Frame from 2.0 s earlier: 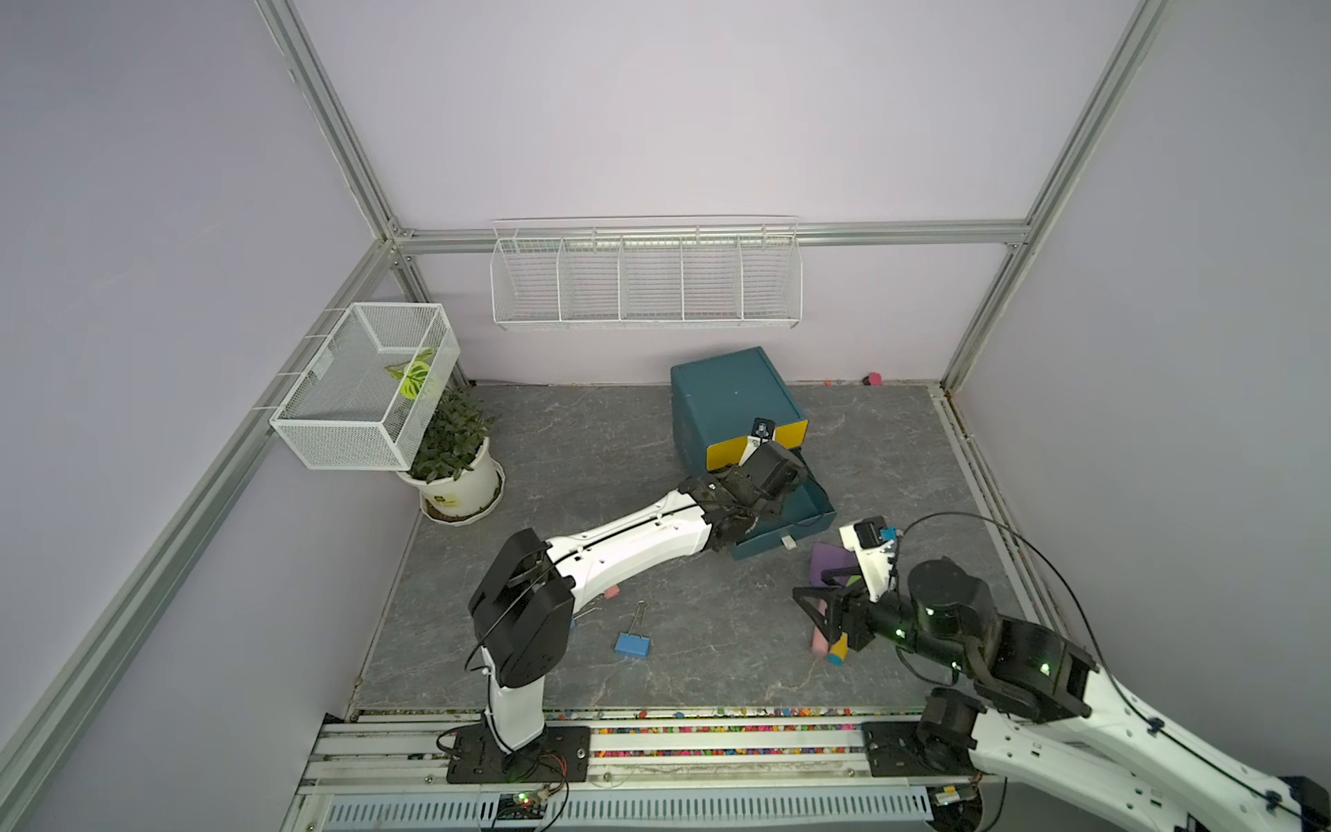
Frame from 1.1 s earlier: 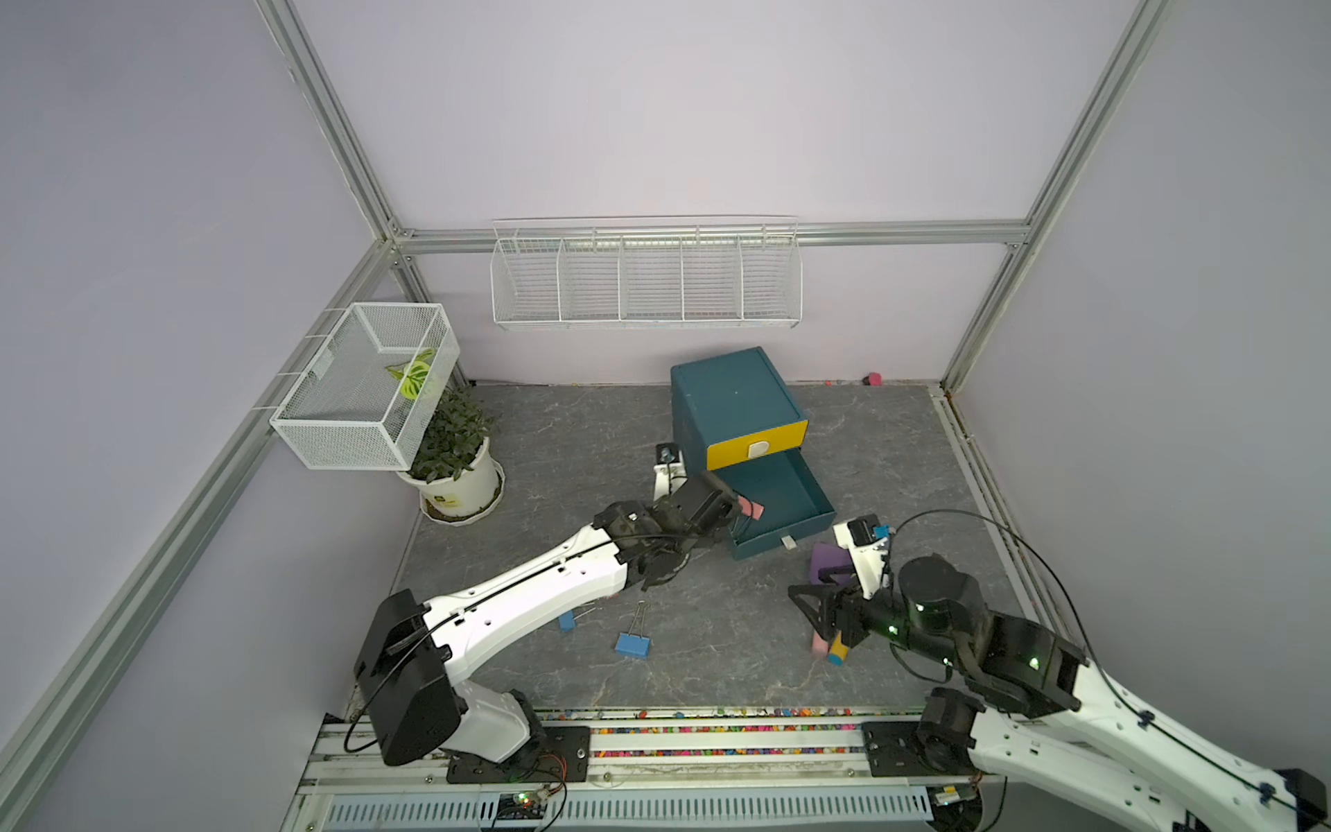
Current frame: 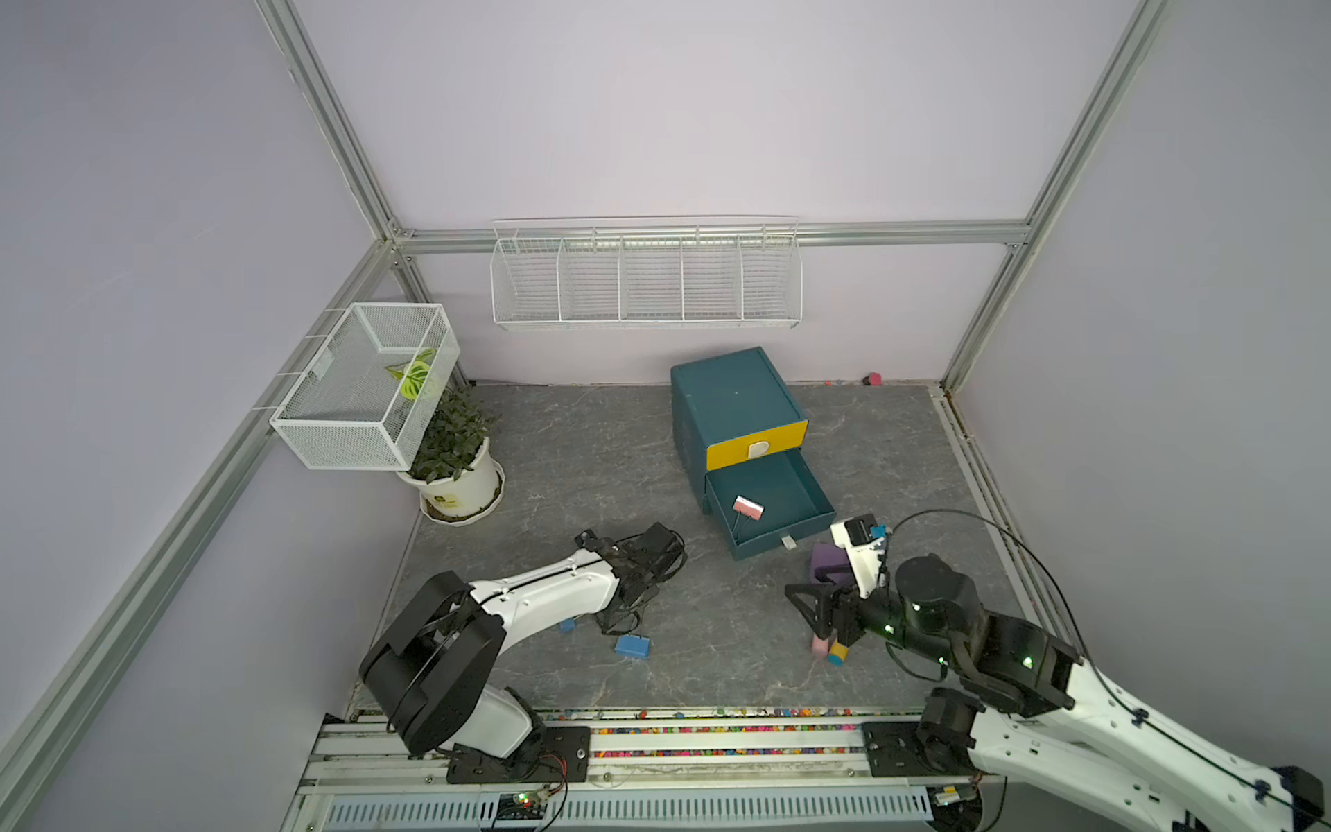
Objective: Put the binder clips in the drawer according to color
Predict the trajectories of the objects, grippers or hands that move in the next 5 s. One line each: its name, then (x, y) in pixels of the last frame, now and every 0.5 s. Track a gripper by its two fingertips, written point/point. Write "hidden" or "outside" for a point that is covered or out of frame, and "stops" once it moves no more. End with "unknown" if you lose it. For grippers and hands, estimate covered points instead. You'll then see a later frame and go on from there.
robot's left gripper: (605, 611)/(634, 589) (601, 607)/(625, 590) (605, 600)/(619, 591) (611, 588)/(624, 580) (681, 521)/(696, 515) (764, 494)/(779, 490) (788, 509)/(802, 505) (776, 503)/(809, 494) (667, 538)/(701, 525) (575, 589)/(603, 570) (558, 580)/(583, 563)

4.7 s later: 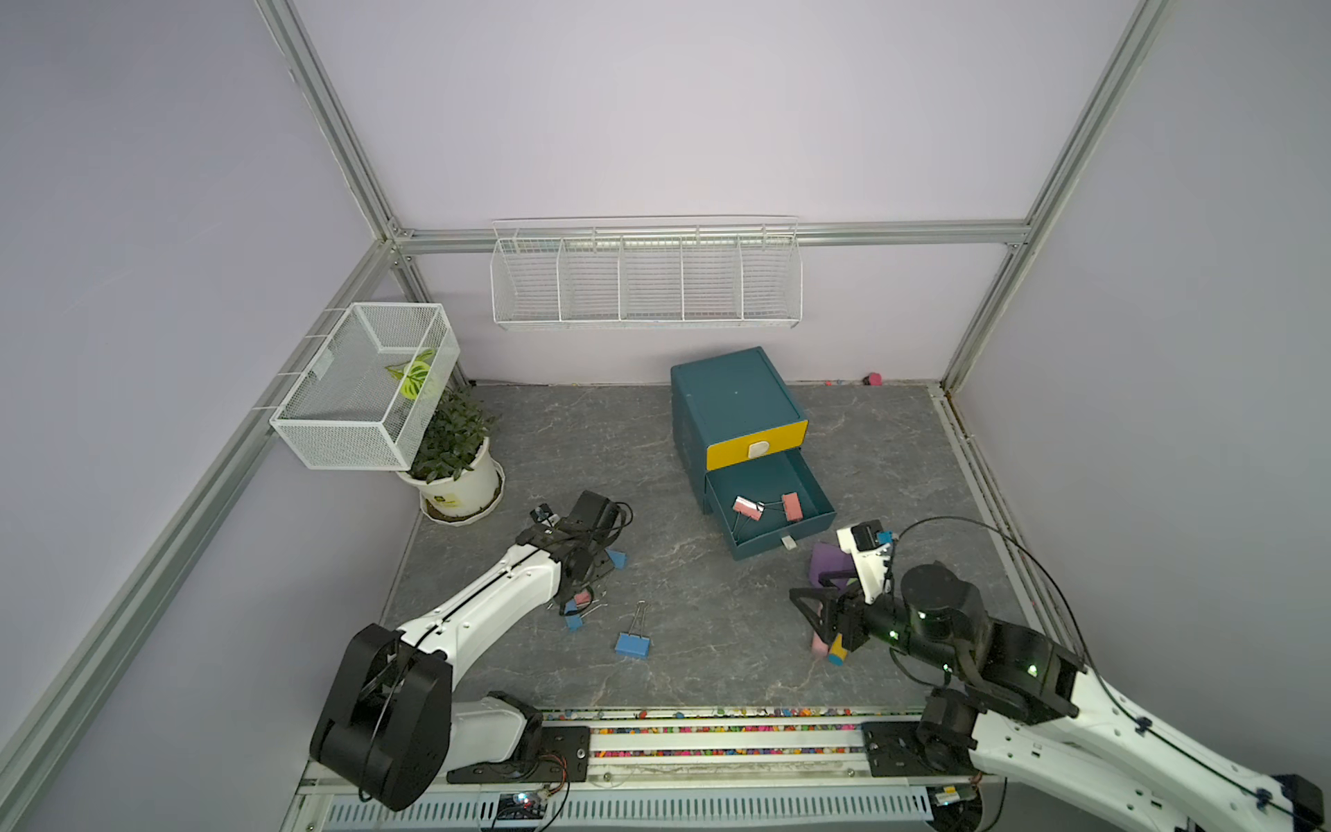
pink binder clip: (582, 599) (582, 599) (582, 599) (582, 599) (586, 599) (594, 581) (672, 512) (767, 476) (797, 482) stops
robot's left gripper: (568, 583)/(594, 564) (559, 580)/(584, 565) (562, 582)/(587, 570) (567, 583)/(587, 573) (569, 585)/(586, 577) (574, 577)/(588, 569) (654, 484)/(669, 478) (779, 444)/(796, 442) (795, 463)/(811, 463) (790, 470)/(811, 472) (787, 461)/(817, 463)
robot's right gripper: (789, 592)/(817, 578) (789, 592)/(817, 578) (788, 592)/(816, 578) (788, 592)/(816, 578) (788, 592)/(816, 578) (788, 592)/(816, 578) (791, 590)/(819, 577) (817, 588)/(850, 581) (821, 588)/(854, 582) (811, 589)/(845, 584) (813, 563)/(844, 568)

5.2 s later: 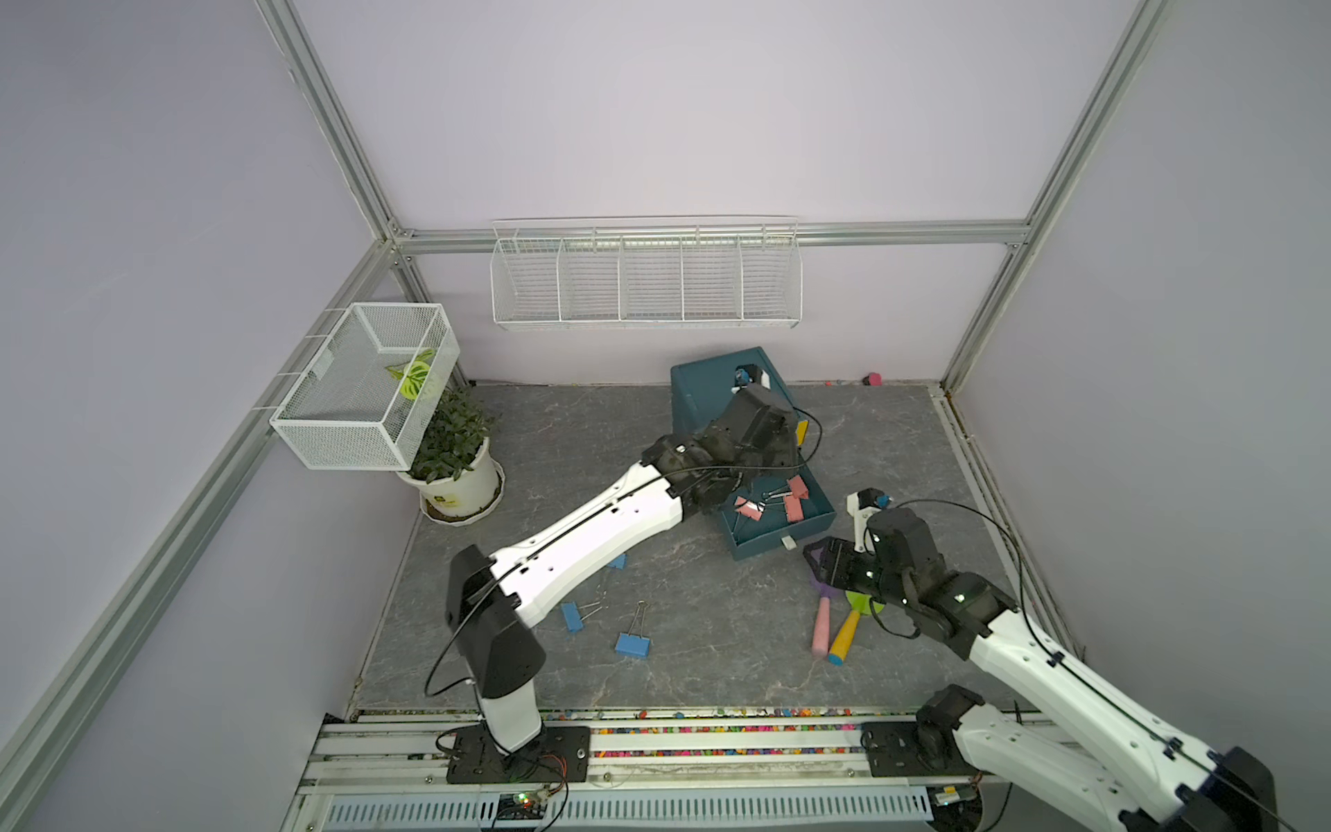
pink binder clip: (749, 508) (749, 508) (748, 508) (745, 504) (736, 484) (730, 468) hidden hidden hidden hidden hidden
pink binder clip: (792, 505) (792, 505) (792, 505) (790, 502) (779, 483) (769, 464) hidden hidden hidden hidden hidden
teal middle drawer: (772, 505) (772, 505) (771, 505) (768, 501) (761, 488) (753, 474) stops
robot's left gripper: (765, 443)/(797, 441) (648, 506)/(676, 499) (617, 540)/(642, 530) (623, 554)/(646, 544) (629, 564)/(651, 554) stops
robot's right gripper: (803, 548)/(826, 555) (786, 544)/(798, 554) (783, 535)/(790, 543) (785, 530)/(786, 531) (770, 507)/(771, 508) (757, 480)/(758, 481) (752, 470)/(754, 472) (756, 479)/(766, 491) (747, 499)/(756, 511) (748, 489)/(754, 497) (747, 489)/(750, 495)

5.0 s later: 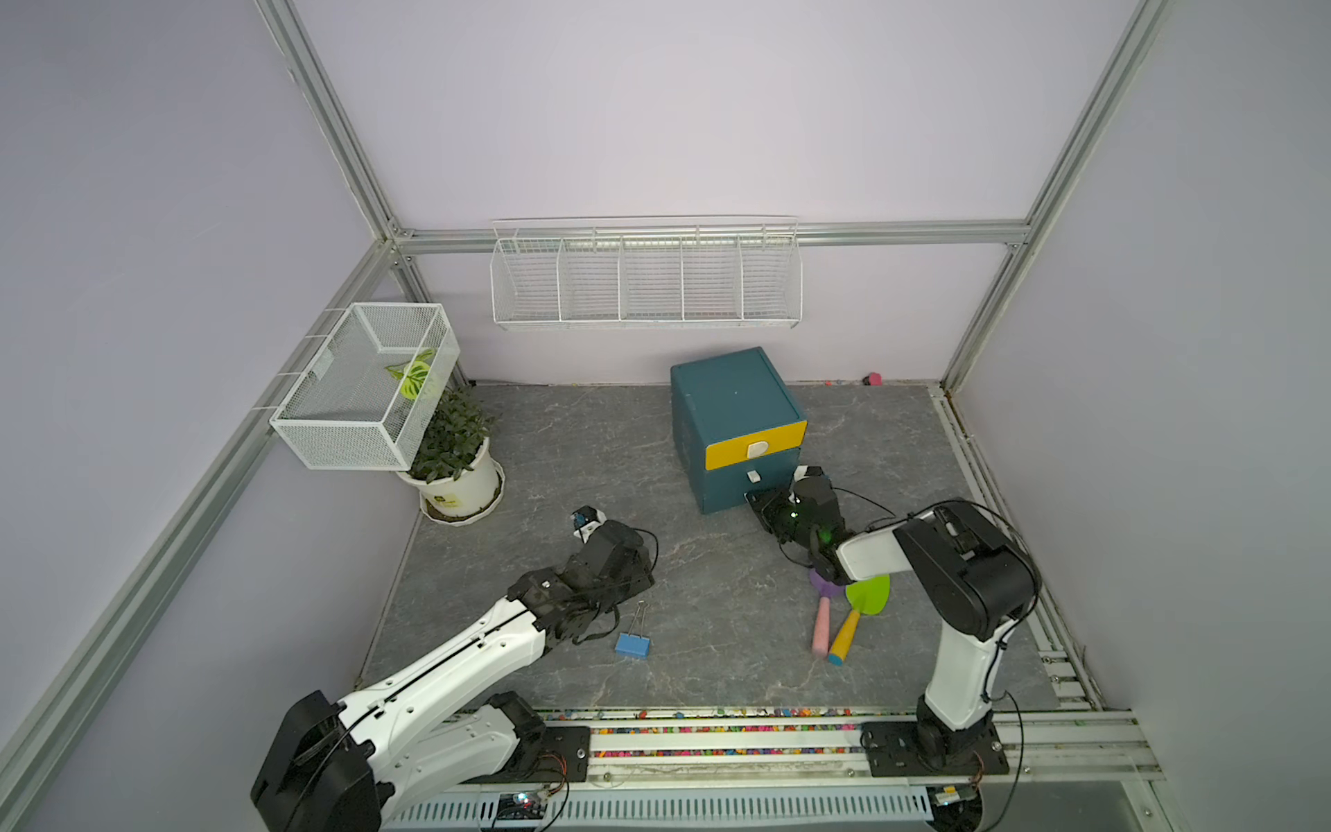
teal bottom drawer: (745, 491) (749, 495) (757, 507) (763, 518) stops
robot's left gripper: (625, 574)/(648, 562) (625, 574)/(648, 562) (625, 575)/(648, 562) (625, 576)/(648, 563) (619, 587)/(649, 570) (609, 615)/(651, 593) (604, 655)/(655, 641) (611, 654)/(651, 646) (640, 616)/(671, 609) (728, 529)/(758, 523) (736, 528)/(768, 522)
robot's right gripper: (747, 489)/(749, 494) (750, 495)/(751, 496) (768, 523)/(769, 525) (778, 544)/(779, 545) (775, 549)/(782, 558) (788, 537)/(814, 554) (787, 560)/(819, 561) (789, 609)/(815, 603) (794, 604)/(820, 602) (806, 599)/(833, 598) (811, 600)/(838, 599)

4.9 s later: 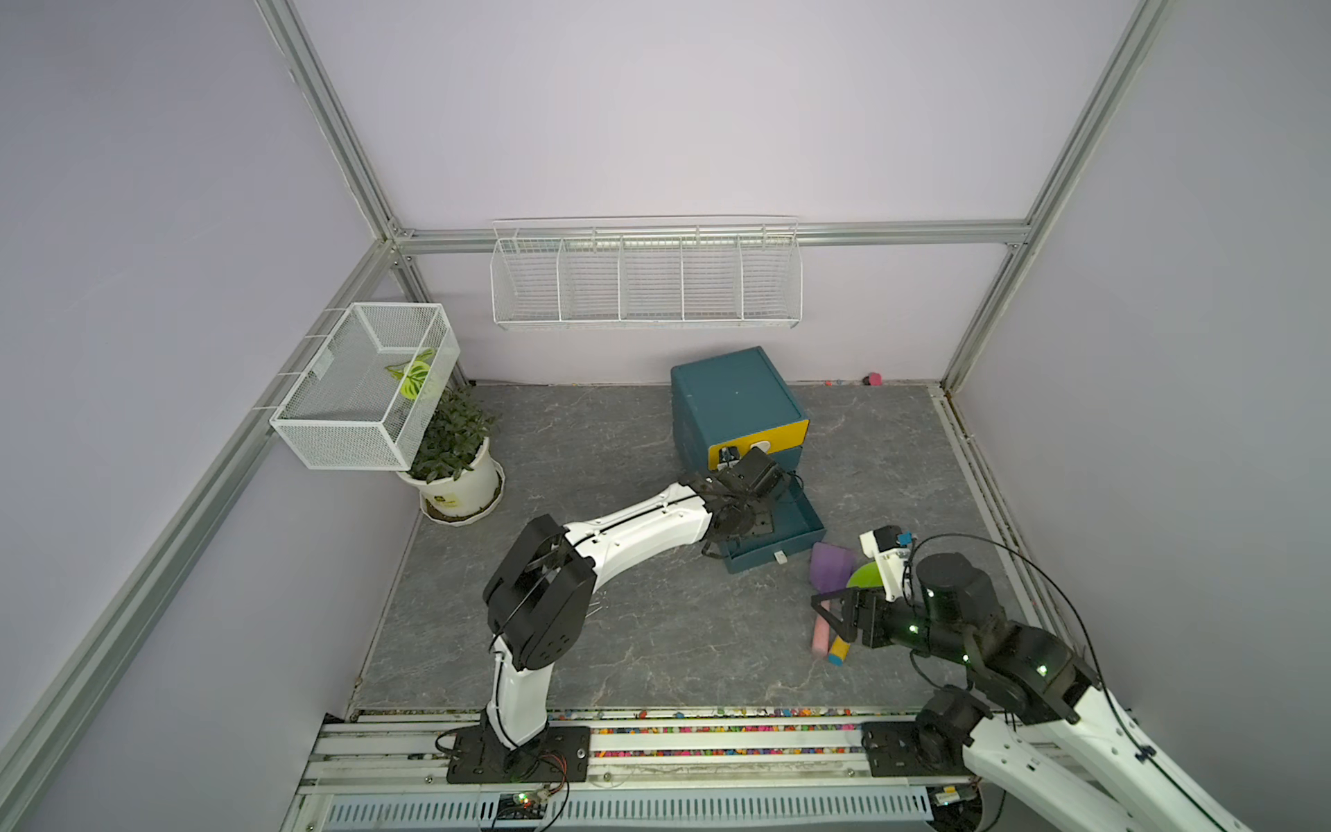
blue binder clip: hidden hidden hidden hidden hidden hidden (722, 532) hidden hidden hidden (742, 503)
robot's left gripper: (737, 526)/(766, 522) (729, 529)/(767, 523) (611, 563)/(658, 549) (584, 572)/(628, 562) (582, 565)/(622, 557) (594, 560)/(621, 554) (677, 526)/(703, 517) (725, 508)/(748, 494) (732, 511)/(754, 497) (730, 518)/(762, 499) (639, 563)/(677, 536)

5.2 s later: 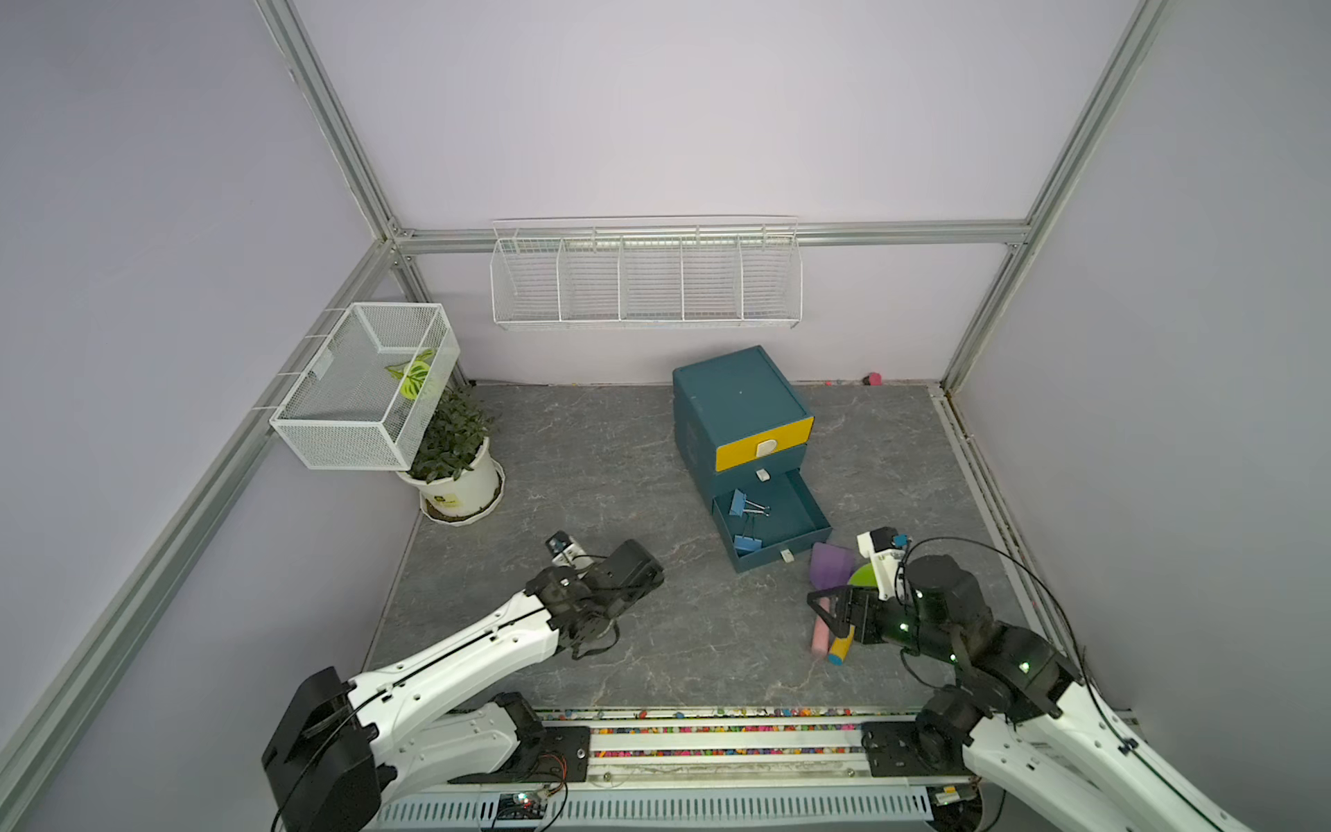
robot's left gripper: (592, 606)/(627, 576) (554, 651)/(587, 625) (563, 645)/(595, 626) (574, 630)/(593, 619) (575, 624)/(589, 616) (596, 602)/(608, 595) (710, 550)/(723, 545) (761, 528)/(774, 524) (754, 539)/(775, 532) (742, 520)/(765, 512) (673, 556)/(697, 546)
robot's right gripper: (807, 596)/(835, 599) (804, 595)/(832, 597) (804, 594)/(832, 597) (804, 594)/(832, 596) (804, 594)/(832, 596) (803, 593)/(831, 596) (814, 596)/(842, 599) (819, 599)/(848, 602) (819, 598)/(848, 602) (800, 590)/(822, 593) (781, 553)/(796, 559)

